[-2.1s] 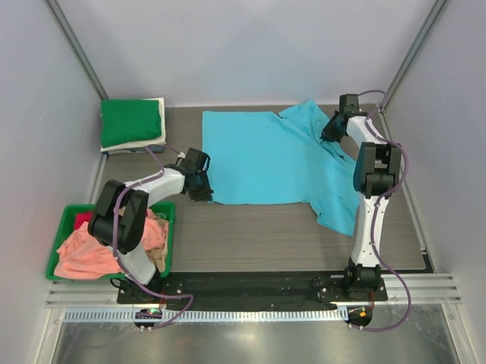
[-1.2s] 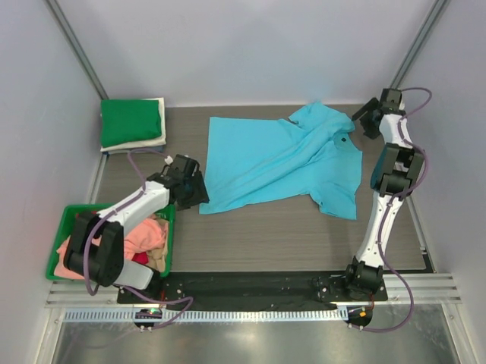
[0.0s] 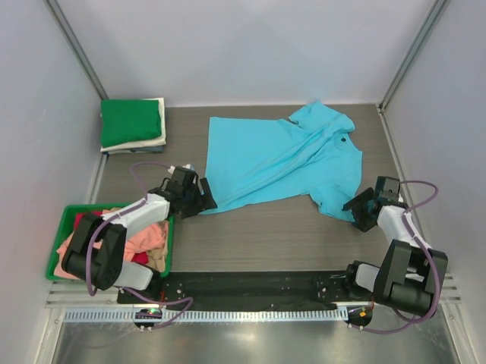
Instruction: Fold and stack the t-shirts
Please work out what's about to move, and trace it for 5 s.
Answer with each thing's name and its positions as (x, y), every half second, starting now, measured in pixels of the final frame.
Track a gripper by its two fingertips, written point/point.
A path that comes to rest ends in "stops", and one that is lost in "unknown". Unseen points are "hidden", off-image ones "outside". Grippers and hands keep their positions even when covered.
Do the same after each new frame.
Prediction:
turquoise t-shirt: (284, 158) (284, 158) (284, 158) (284, 158) (284, 157) (286, 162) (288, 171) (287, 176) (288, 176) (288, 176) (288, 167)
robot's left gripper: (198, 213)/(216, 206) (200, 211)/(216, 205) (201, 210)/(216, 204) (206, 210)/(213, 207) (209, 201)/(210, 201) (198, 190)/(198, 190) (194, 196)/(194, 196) (194, 187)/(194, 187) (183, 191)/(205, 181) (187, 216)/(204, 205) (197, 216)/(210, 208)
robot's right gripper: (344, 209)/(353, 222) (349, 212)/(359, 225) (348, 213)/(348, 213) (352, 208)/(352, 208) (362, 195)/(362, 195) (383, 181)/(383, 181) (384, 198)/(384, 198) (364, 176)/(364, 176) (353, 163)/(369, 177) (346, 213)/(352, 227) (358, 208)/(359, 211)

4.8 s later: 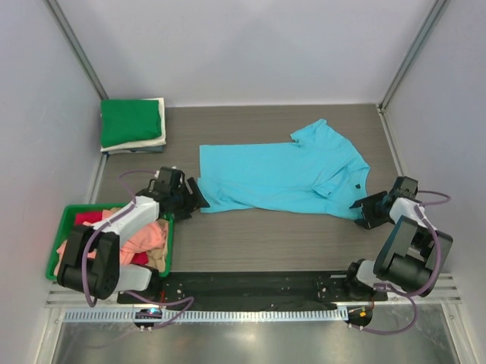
turquoise t-shirt: (288, 176) (288, 155) (288, 135) (274, 156) (272, 180) (276, 149) (276, 101) (273, 146) (272, 166) (270, 84) (268, 147)
robot's left gripper: (192, 215)/(208, 205) (206, 210)/(212, 206) (201, 136)/(201, 136) (186, 168)/(186, 168) (186, 211)/(186, 211) (188, 131)/(188, 131) (177, 83)/(177, 83) (184, 158)/(184, 158) (186, 184)/(187, 184) (170, 64)/(170, 64) (184, 157)/(184, 157)
robot's right gripper: (352, 208)/(357, 221) (359, 206)/(360, 207) (372, 140)/(372, 140) (367, 166)/(367, 167) (367, 200)/(367, 200) (378, 115)/(378, 116) (369, 59)/(369, 59) (354, 150)/(354, 151) (359, 176)/(359, 177) (369, 49)/(370, 50) (349, 145)/(349, 145)

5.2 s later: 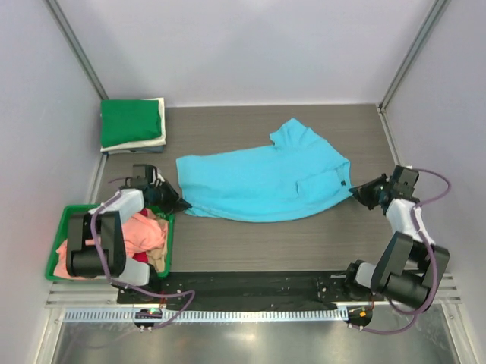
turquoise t-shirt: (267, 178) (271, 180) (272, 185) (270, 187) (270, 187) (276, 175) (279, 168) stops
robot's left gripper: (190, 206)/(190, 206) (185, 208)/(185, 208) (185, 223)/(192, 216) (186, 195)/(196, 188) (196, 182)/(205, 177) (202, 157)/(209, 153) (199, 140)/(211, 135) (194, 182)/(208, 176) (207, 195)/(219, 188) (193, 175)/(207, 167) (186, 160)/(198, 151)
robot's right gripper: (351, 190)/(351, 191) (357, 211)/(358, 214) (359, 207)/(363, 221) (330, 145)/(341, 158) (300, 144)/(313, 153) (318, 137)/(329, 147) (314, 125)/(325, 136) (315, 95)/(327, 103) (291, 107)/(307, 113) (298, 114)/(302, 116) (304, 118)/(304, 118)

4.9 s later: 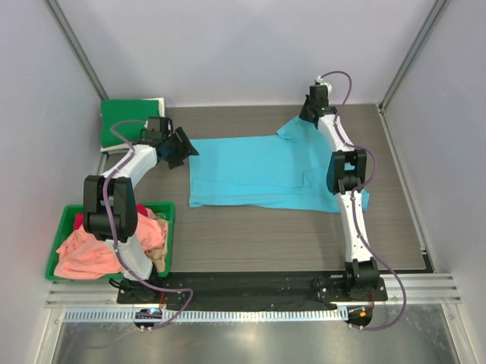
turquoise t-shirt: (279, 168) (279, 170) (279, 170) (279, 170) (279, 169) (279, 168) (279, 168) (278, 170) (277, 174) (278, 180) (279, 182)
robot's left gripper: (186, 163)/(198, 154) (187, 163)/(200, 153) (189, 169)/(201, 160) (188, 168)/(200, 159) (184, 149)/(196, 141) (188, 145)/(197, 139) (194, 142)/(194, 142) (190, 133)/(190, 133) (188, 153)/(188, 153) (184, 159)/(184, 159) (178, 169)/(186, 164)
robot's right gripper: (303, 117)/(303, 117) (310, 132)/(323, 135) (310, 121)/(327, 126) (314, 133)/(318, 134) (316, 130)/(316, 130) (315, 114)/(315, 114) (317, 117)/(317, 117) (322, 129)/(322, 129) (335, 144)/(335, 144) (343, 158)/(343, 158) (347, 172)/(360, 185)

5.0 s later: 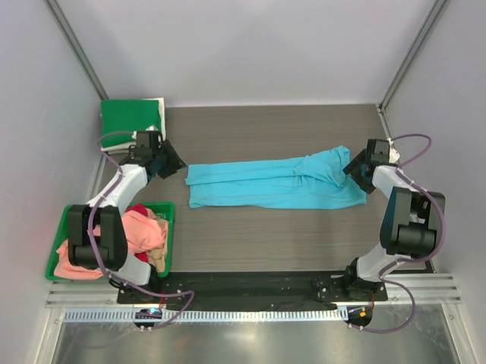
turquoise t-shirt: (279, 182) (279, 182) (275, 175) (271, 181) (267, 183) (266, 184) (266, 184) (266, 185) (267, 186) (267, 162) (269, 158)
robot's left gripper: (178, 170)/(186, 165) (212, 158)/(220, 156) (224, 193)/(231, 190) (261, 238)/(269, 235) (253, 214)/(266, 211) (227, 238)/(240, 236) (230, 247)/(241, 244) (232, 257)/(243, 255) (249, 259)/(249, 259) (249, 192)/(249, 192) (249, 158)/(249, 158)
robot's right gripper: (347, 173)/(360, 186) (321, 175)/(336, 187) (311, 144)/(324, 155) (264, 124)/(279, 130) (258, 125)/(274, 132) (285, 191)/(306, 198) (287, 244)/(299, 247) (292, 251)/(292, 251) (295, 253)/(295, 253) (294, 192)/(294, 192) (297, 162)/(297, 162)

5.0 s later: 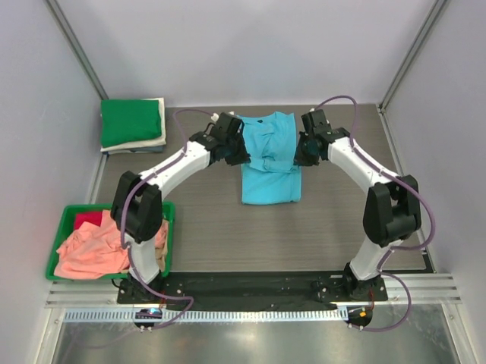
turquoise t-shirt: (269, 158) (268, 155) (268, 155) (268, 155) (268, 155) (266, 152) (265, 169) (260, 185) (258, 178) (258, 176) (259, 172)
robot's left gripper: (249, 160)/(249, 160) (241, 151)/(246, 149) (224, 171)/(244, 162) (234, 202)/(251, 194) (251, 196)/(251, 196) (247, 176)/(247, 176) (243, 201)/(243, 201) (238, 215)/(238, 215) (229, 179)/(230, 179) (230, 162)/(230, 162) (230, 153)/(233, 151)
robot's right gripper: (297, 164)/(297, 164) (287, 152)/(294, 155) (291, 165)/(309, 172) (291, 195)/(305, 201) (296, 194)/(296, 194) (302, 178)/(302, 178) (305, 195)/(305, 195) (302, 204)/(302, 204) (292, 169)/(292, 169) (287, 155)/(287, 155) (285, 145)/(287, 146)

